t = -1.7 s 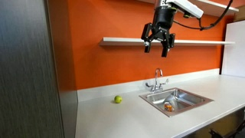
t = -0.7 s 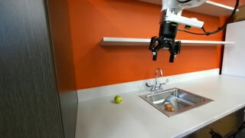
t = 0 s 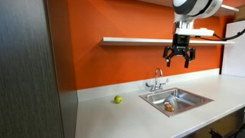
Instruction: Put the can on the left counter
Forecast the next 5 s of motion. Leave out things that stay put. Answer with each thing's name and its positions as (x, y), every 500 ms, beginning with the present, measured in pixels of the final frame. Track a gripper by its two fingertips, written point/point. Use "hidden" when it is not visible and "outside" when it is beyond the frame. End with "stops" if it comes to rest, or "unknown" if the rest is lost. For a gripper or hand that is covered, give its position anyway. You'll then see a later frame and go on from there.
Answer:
gripper: (185, 68)/(169, 67) (192, 74)/(176, 74) (193, 83)/(177, 83) (190, 90)/(175, 89) (184, 94)/(171, 95) (180, 97)/(168, 98) (177, 100)/(165, 101) (175, 101)/(164, 102) (174, 103)/(163, 104) (174, 105)/(163, 106) (174, 106)/(163, 107)

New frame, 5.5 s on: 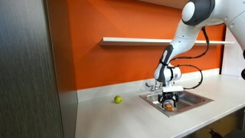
orange soda can: (168, 108) (168, 108) (168, 108) (167, 108) (166, 104) (165, 99) (164, 95) (163, 92) (157, 92) (149, 93) (146, 98)
gripper: (174, 107)/(164, 108) (173, 108)/(165, 109) (172, 108)/(165, 109) (171, 107)/(164, 108) (170, 103)/(163, 104) (169, 98)/(162, 98) (169, 94)/(162, 95) (168, 90)/(160, 91) (162, 88)/(154, 89) (153, 90)/(146, 91) (150, 94)/(143, 96)

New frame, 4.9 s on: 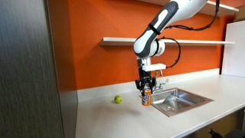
orange soda can: (146, 97) (146, 103) (145, 106) (145, 107) stops
gripper: (151, 93)/(144, 95) (150, 99)/(143, 102) (149, 101)/(142, 104) (149, 103)/(142, 105) (148, 104)/(141, 106) (149, 100)/(139, 104) (148, 94)/(138, 97) (149, 88)/(138, 90) (154, 84)/(142, 86) (160, 83)/(147, 84) (164, 82)/(151, 83)

